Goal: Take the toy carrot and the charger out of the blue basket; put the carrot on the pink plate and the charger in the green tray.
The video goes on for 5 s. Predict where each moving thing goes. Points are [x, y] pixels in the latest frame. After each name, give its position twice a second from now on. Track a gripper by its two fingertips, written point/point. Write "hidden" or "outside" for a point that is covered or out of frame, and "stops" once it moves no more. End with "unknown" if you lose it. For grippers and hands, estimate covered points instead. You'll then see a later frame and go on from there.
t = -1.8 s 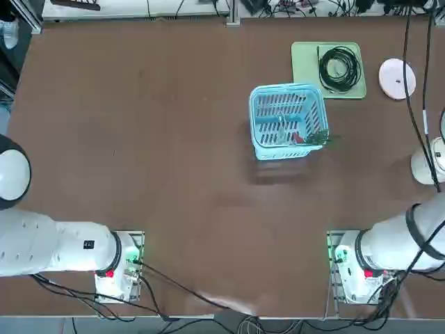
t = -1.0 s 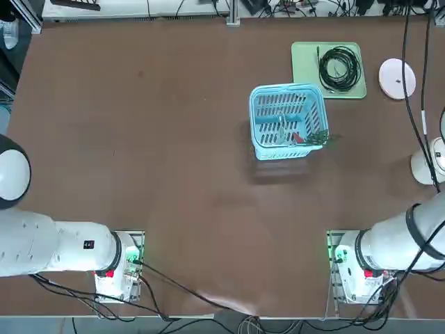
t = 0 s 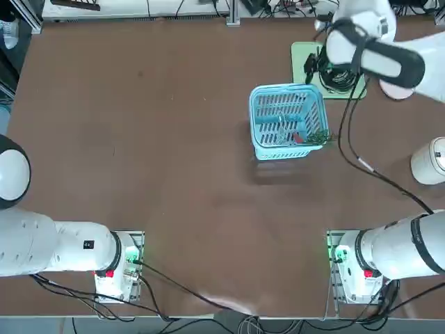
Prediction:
toy carrot with green leaves: [313, 138] [313, 138] [313, 138] [313, 138] [313, 138] [314, 139] [314, 139] [313, 139] [315, 131] [319, 115] [328, 96]
right gripper: [307, 83]/[327, 85] [299, 100]/[319, 102] [295, 111]/[314, 112] [292, 121]/[310, 122] [292, 132]/[310, 132] [288, 141]/[306, 141] [285, 142]/[302, 142] [288, 143]/[300, 143] [293, 136]/[300, 135] [297, 122]/[305, 120] [305, 104]/[314, 102]

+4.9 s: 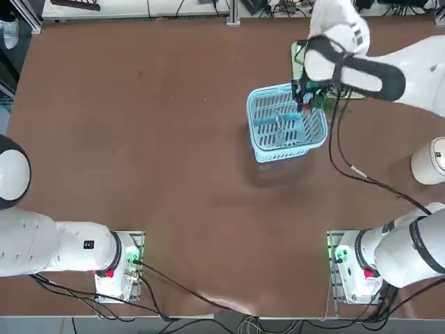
toy carrot with green leaves: [322, 104] [345, 71] [385, 48] [410, 46] [418, 53] [422, 61] [421, 66] [420, 69] [420, 71] [418, 74] [413, 85]
right gripper: [300, 111]/[309, 109] [320, 83]/[329, 81] [352, 62]/[362, 59] [386, 56]/[395, 54] [400, 60]/[408, 58] [406, 65]/[413, 63] [404, 69]/[412, 66] [401, 71]/[410, 69] [400, 71]/[408, 70] stops

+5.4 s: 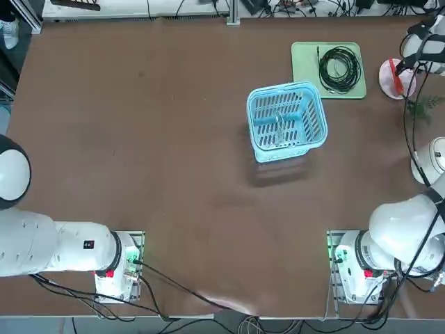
right gripper: [396, 74]/[412, 73] [395, 66]/[413, 65] [396, 54]/[415, 49] [385, 46]/[405, 43] [355, 37]/[377, 35] [311, 54]/[332, 53] [282, 85]/[303, 86] [278, 98]/[298, 99] [275, 106]/[294, 107] [271, 112]/[289, 113] [270, 115]/[288, 117]

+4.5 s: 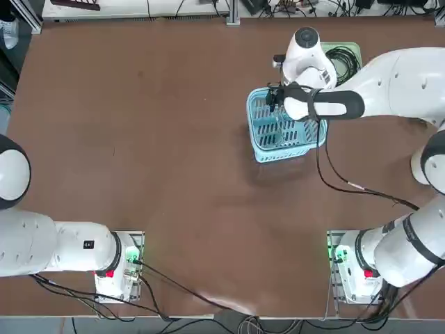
right gripper: [271, 112]/[289, 113] [270, 115]/[288, 117] [269, 119]/[286, 120] [269, 122]/[285, 123] [270, 123]/[285, 124] [272, 124]/[284, 125] [273, 125]/[283, 125] [276, 125]/[280, 125] [277, 125]/[280, 125] [278, 121]/[281, 121] [283, 118]/[285, 118]

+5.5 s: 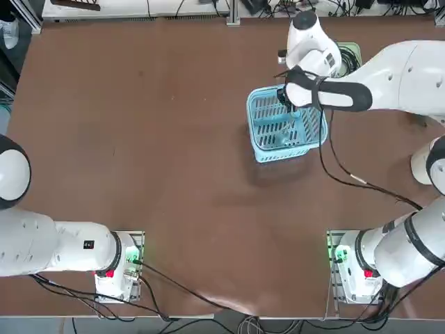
pale blue charger with white cable: [287, 127] [289, 115] [301, 97] [315, 80] [332, 65] [342, 58] [336, 57] [326, 56] [316, 54] [311, 57] [309, 58]
right gripper: [289, 112]/[293, 112] [293, 100]/[298, 99] [302, 84]/[307, 84] [318, 64]/[322, 63] [336, 46]/[340, 45] [346, 39]/[350, 38] [340, 39]/[344, 37] [329, 38]/[333, 36] [318, 37]/[323, 35] [313, 40]/[317, 38] [311, 43]/[316, 42]

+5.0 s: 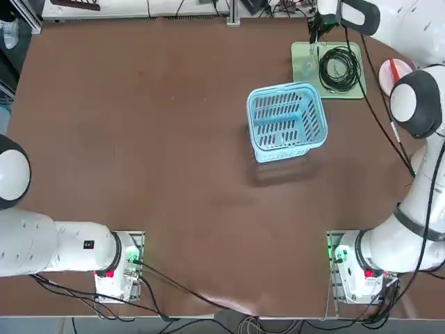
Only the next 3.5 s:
pale blue charger with white cable: [309, 58] [311, 61] [319, 64] [325, 64] stops
right gripper: [311, 43]/[316, 42] [316, 45]/[320, 43] [321, 49]/[326, 47] [318, 49]/[333, 47] [321, 37]/[337, 35] [337, 18]/[354, 17] outside outside

